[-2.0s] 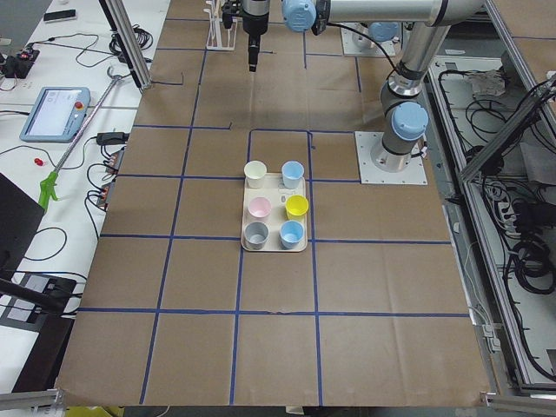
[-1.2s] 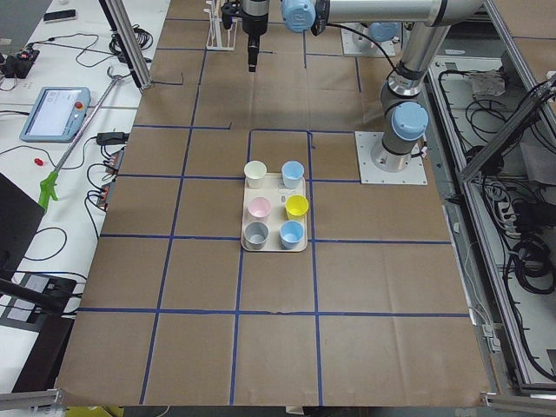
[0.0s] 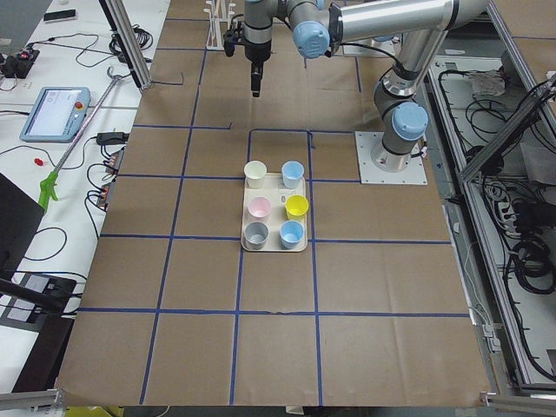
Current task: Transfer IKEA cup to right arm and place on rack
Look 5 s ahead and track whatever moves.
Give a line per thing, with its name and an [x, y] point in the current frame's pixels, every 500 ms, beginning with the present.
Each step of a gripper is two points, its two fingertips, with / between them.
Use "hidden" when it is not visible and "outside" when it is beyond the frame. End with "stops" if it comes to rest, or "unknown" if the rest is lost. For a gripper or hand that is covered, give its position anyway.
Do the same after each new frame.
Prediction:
cream cup: [255, 174] [255, 174] [255, 174] [255, 174] [255, 174] [255, 174] [256, 174] [257, 175] [256, 174] [254, 169] [239, 141]
robot's left gripper: [257, 97]/[259, 79] [264, 131]/[266, 110] [268, 141]/[269, 120] [266, 154]/[267, 134] [264, 164]/[264, 145] [263, 170]/[264, 151] [260, 174]/[261, 155] [260, 171]/[260, 162] [259, 168]/[259, 167] [253, 155]/[252, 155] [238, 124]/[238, 123]
robot's right gripper: outside outside outside outside outside outside outside outside outside [272, 7]/[272, 2] [265, 9]/[265, 14]

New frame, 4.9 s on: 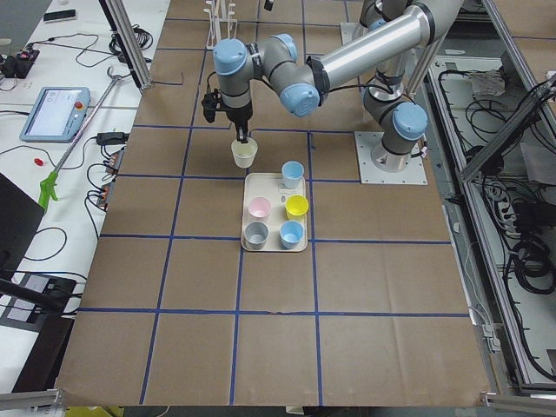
cream cup: [244, 153] [227, 114] [214, 86] [203, 60] [210, 49] [218, 39] [221, 36] [224, 36] stops
robot's left gripper: [240, 129]/[240, 129] [227, 105]/[227, 104] [212, 75]/[212, 75] [211, 54]/[212, 53] [220, 48]/[221, 48] [228, 38]/[229, 38] [237, 33]/[237, 32] stops
robot's right gripper: [267, 10]/[266, 13] [250, 5]/[255, 18] [239, 7]/[248, 25] [241, 5]/[250, 23] [245, 9]/[254, 26] [243, 7]/[253, 25] [237, 4]/[247, 22] [233, 11]/[243, 29] [227, 15]/[238, 33] [222, 18]/[233, 36] [219, 22]/[230, 39]

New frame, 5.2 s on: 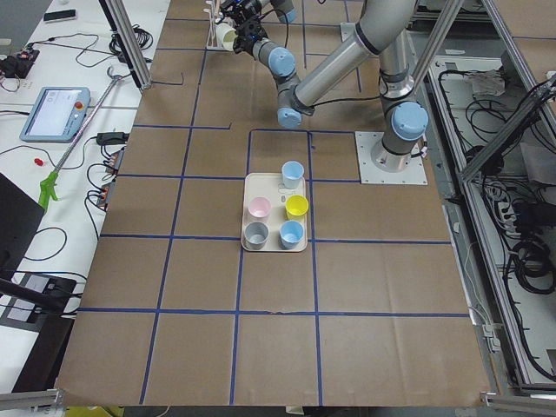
cream cup: [227, 36] [227, 36] [227, 36] [227, 36] [227, 36] [225, 34] [222, 28] [218, 23] hidden hidden hidden
robot's left gripper: [238, 33]/[238, 33] [238, 34]/[238, 33] [238, 34]/[238, 33] [237, 33]/[238, 33] [233, 36]/[241, 30] [231, 39]/[246, 27] [231, 53]/[247, 36] [223, 72]/[234, 51] [222, 87]/[226, 65] [235, 83]/[235, 64] [244, 74]/[243, 55]
robot's right gripper: [218, 24]/[230, 41] [218, 27]/[229, 44] [218, 28]/[228, 43] [219, 31]/[226, 43] [219, 31]/[227, 43] [218, 31]/[226, 43] [216, 27]/[224, 40] [208, 13]/[215, 26] outside/[206, 5] outside outside

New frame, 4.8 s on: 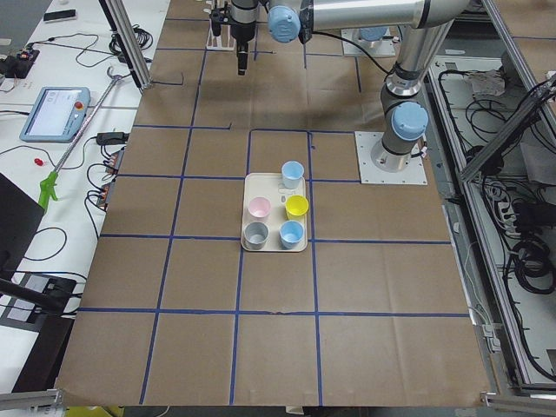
cream cup: hidden hidden hidden [204, 5] [206, 11] [208, 17] stops
robot's left gripper: [241, 76]/[240, 58] [247, 73]/[246, 55] [252, 80]/[252, 62] [268, 113]/[267, 94] [286, 139]/[285, 118] [292, 147]/[291, 125] [292, 158]/[292, 138] [292, 167]/[293, 147] [294, 172]/[295, 153] [295, 172]/[295, 155] [295, 167]/[295, 164]
robot's right gripper: outside outside outside [199, 0]/outside [201, 4]/outside [203, 4]/outside outside outside outside outside outside/[215, 0]

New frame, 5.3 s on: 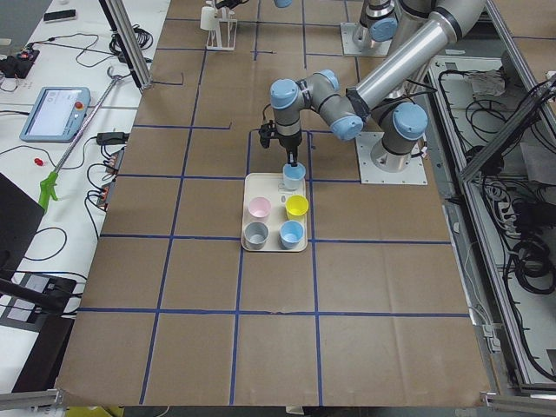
light blue cup: [294, 175] [285, 163] [263, 143] [238, 121] [208, 94] [196, 73] [197, 58] [210, 44] [216, 37] stops
robot's left gripper: [295, 166]/[295, 165] [289, 157]/[289, 157] [271, 129]/[271, 128] [240, 105]/[240, 105] [208, 81]/[208, 81] [204, 65]/[205, 64] [212, 46]/[212, 45] [225, 36]/[225, 36] [229, 35]/[229, 35] stops
robot's right gripper: outside/[218, 6] outside/[223, 15] outside/[224, 15] outside/[225, 17] [215, 7]/[228, 26] [214, 6]/[227, 24] [214, 1]/[226, 21] [214, 1]/[226, 21] [217, 12]/[228, 31] [213, 17]/[225, 36] [210, 20]/[222, 39]

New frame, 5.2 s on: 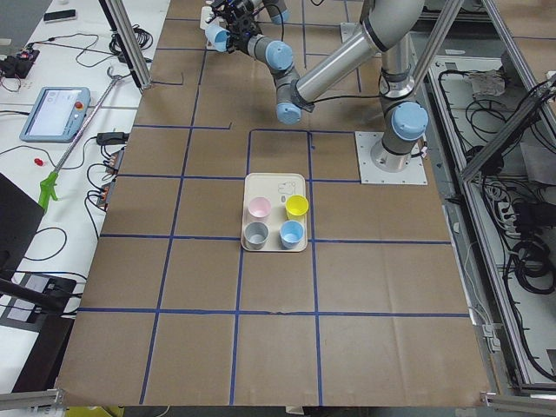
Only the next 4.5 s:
light blue cup: [216, 37] [216, 37] [216, 37] [216, 37] [216, 37] [217, 37] [217, 36] [213, 28] [206, 15] [200, 3]
robot's left gripper: [229, 35]/[229, 34] [229, 35]/[230, 34] [229, 34]/[229, 34] [229, 34]/[229, 33] [228, 33]/[230, 32] [222, 38]/[233, 29] [215, 46]/[232, 29] [208, 61]/[222, 41] [202, 75]/[209, 54] [217, 75]/[218, 56]
robot's right gripper: [209, 23]/[221, 41] [208, 28]/[220, 46] [208, 28]/[219, 45] [208, 30]/[216, 43] [208, 30]/[216, 43] [208, 30]/[216, 43] [208, 30]/[216, 42] [201, 19]/[209, 32] outside/[198, 9] outside

